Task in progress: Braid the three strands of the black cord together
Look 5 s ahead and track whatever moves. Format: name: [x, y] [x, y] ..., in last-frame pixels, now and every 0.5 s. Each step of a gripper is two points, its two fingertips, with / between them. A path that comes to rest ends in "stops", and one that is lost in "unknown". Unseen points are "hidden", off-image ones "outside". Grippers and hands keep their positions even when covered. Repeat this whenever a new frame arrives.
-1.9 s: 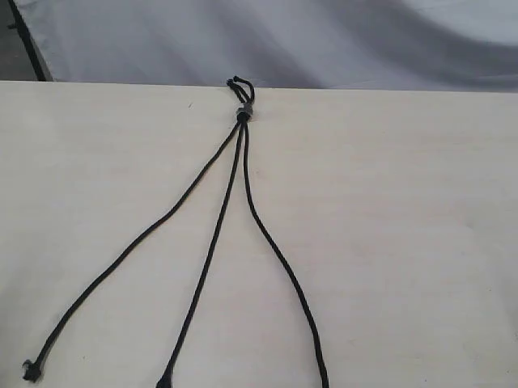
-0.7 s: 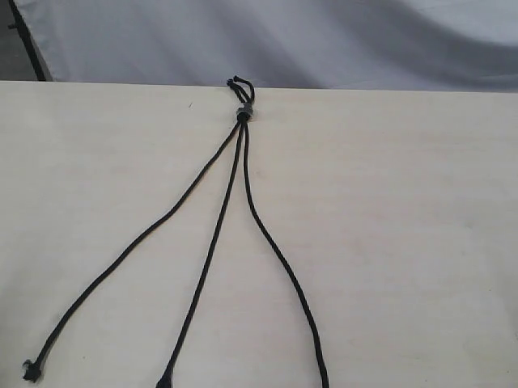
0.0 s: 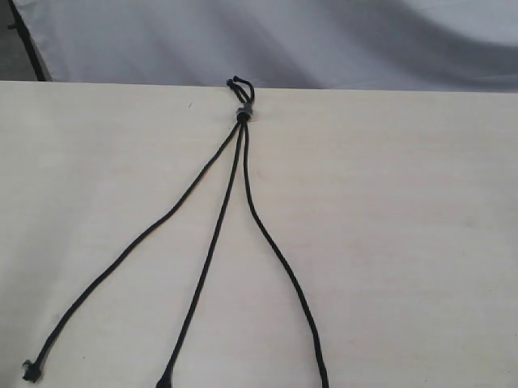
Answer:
black three-strand cord: [209, 241] [209, 241] [209, 241] [209, 241] [215, 236] [237, 223] [258, 219] [262, 228] stops
robot's left gripper: outside outside [32, 204]/[33, 204] [33, 203]/[33, 203] [33, 201]/[33, 201] [33, 206]/[33, 206] [33, 206]/[33, 206] [33, 206]/[33, 206] [87, 213]/[107, 217] [274, 257]/[311, 280] [318, 300]/[354, 325]
robot's right gripper: outside [416, 168]/[417, 168] [206, 257]/[221, 252] [188, 280]/[219, 269] [212, 279]/[214, 278] [335, 105]/[336, 104] [438, 175]/[440, 175] [429, 229]/[447, 227] [399, 173]/[440, 169] [432, 105]/[432, 105] [463, 120]/[464, 120]

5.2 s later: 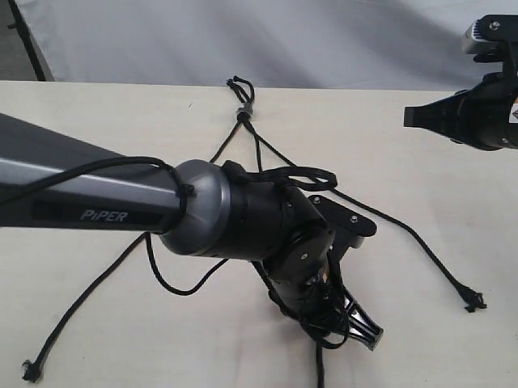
black three-strand cord: [264, 230] [248, 226] [224, 220] [238, 230] [247, 236] [239, 236] [231, 236] [228, 236] [227, 236] [240, 227] [247, 222]
robot's left gripper: [318, 302]/[346, 322] [283, 296]/[284, 298] [119, 197]/[120, 199] [116, 270]/[117, 270] [161, 249]/[162, 250] [85, 252]/[87, 252] [71, 274]/[108, 283] [66, 275]/[112, 284] stops
robot's right gripper: [461, 114]/[462, 114] [460, 110]/[461, 110] [460, 110]/[461, 110] [460, 107]/[460, 107] [459, 101]/[459, 101] [459, 104]/[460, 104] [387, 132]/[388, 132] [231, 272]/[271, 252] [207, 344]/[229, 329] [291, 223]/[292, 222] [379, 220]/[380, 220]

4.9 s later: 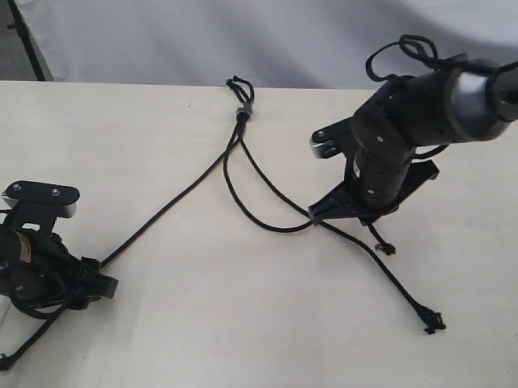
black three-strand cord: [251, 220] [232, 233] [215, 232] [222, 218] [231, 233] [232, 235] [232, 235] [231, 234] [212, 224] [206, 227] [233, 234]
robot's left gripper: [64, 277]/[110, 287] [64, 277]/[110, 287] [64, 278]/[110, 288] [64, 278]/[110, 288] [63, 278]/[110, 288] [153, 241]/[198, 263] [251, 295]/[292, 331] [265, 315]/[274, 324] [158, 245]/[159, 246] [108, 253]/[109, 254] [182, 319]/[184, 320]
robot's right gripper: [378, 211]/[379, 211] [363, 261]/[364, 260] [256, 269]/[257, 267] [407, 143]/[409, 142] [401, 225]/[436, 219] [386, 171]/[425, 165] [402, 153]/[441, 147] [404, 152]/[443, 147] [402, 156]/[441, 150] [399, 160]/[438, 155] [399, 160]/[438, 155]

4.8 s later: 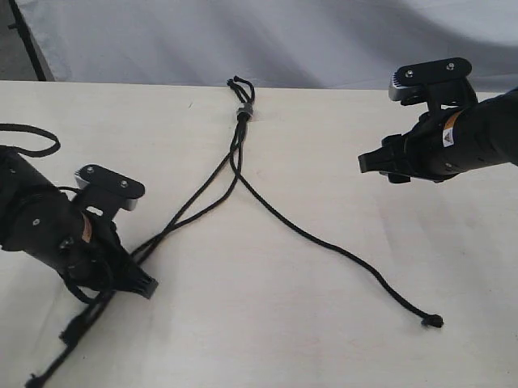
black three-strand cord: [210, 232] [267, 238] [268, 237] [266, 236] [265, 236] [247, 221] [224, 226] [225, 226] [225, 226] [227, 226] [235, 218]
robot's left gripper: [123, 276]/[124, 277] [253, 337]/[254, 338] [160, 250]/[161, 250] [238, 282]/[273, 307] [275, 308]/[287, 318] [179, 199]/[181, 200] [99, 221]/[101, 222] stops
robot's right gripper: [399, 160]/[438, 155] [399, 159]/[437, 154] [397, 155]/[435, 150] [397, 155]/[435, 150] [397, 155]/[435, 150] [397, 155]/[435, 150] [394, 156]/[433, 153] [247, 231]/[285, 212] [167, 308]/[206, 283] [160, 322]/[197, 300] [223, 255]/[225, 254]

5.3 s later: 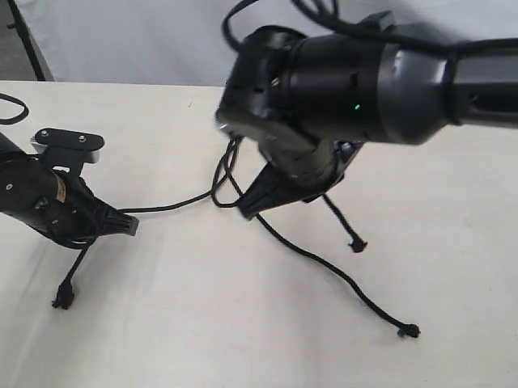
black three-strand cord: [247, 205] [257, 209] [259, 218] [225, 226] [229, 217] [240, 216] [242, 219] [241, 219] [240, 219] [240, 219] [221, 218]
robot's left gripper: [102, 223]/[104, 223] [102, 223]/[104, 223] [102, 223]/[104, 223] [102, 223]/[104, 223] [102, 223]/[104, 223] [104, 221]/[105, 222] [102, 218]/[112, 220] [112, 196]/[159, 205] [247, 244]/[294, 278] [262, 292]/[305, 323] [246, 283]/[248, 285]
robot's right gripper: [335, 175]/[337, 174] [385, 208]/[387, 208] [386, 257]/[388, 256] [274, 322]/[275, 320] [372, 196]/[373, 195] [387, 210]/[397, 208] [395, 177]/[446, 173] [437, 165]/[489, 167] stops

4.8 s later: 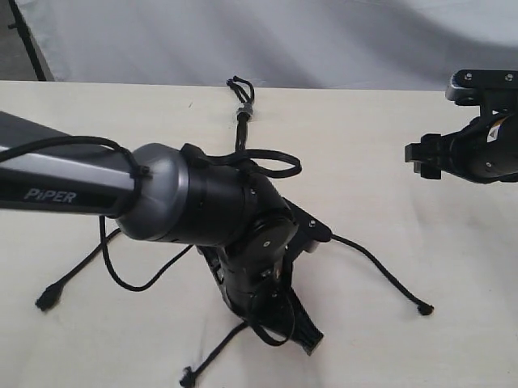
black three-strand cord: [232, 220] [199, 214] [188, 213] [188, 217] [197, 224] [197, 224] [233, 241] [228, 237] [225, 237] [226, 238] [230, 238]
robot's left gripper: [273, 309]/[276, 311] [136, 183]/[138, 185] [110, 186]/[112, 188] [111, 220]/[113, 222] [183, 321]/[184, 323] [129, 222]/[130, 224] [212, 336]/[213, 339] [183, 265]/[184, 268] [147, 256]/[149, 258] [150, 261]/[151, 263] [151, 259]/[153, 261]
robot's right gripper: [436, 163]/[488, 167] [436, 163]/[488, 167] [436, 163]/[488, 167] [435, 162]/[487, 166] [412, 156]/[462, 158] [412, 155]/[462, 158] [411, 153]/[462, 155] [410, 154]/[460, 156] [289, 197]/[338, 181] [220, 318]/[265, 279] [241, 318]/[250, 310]

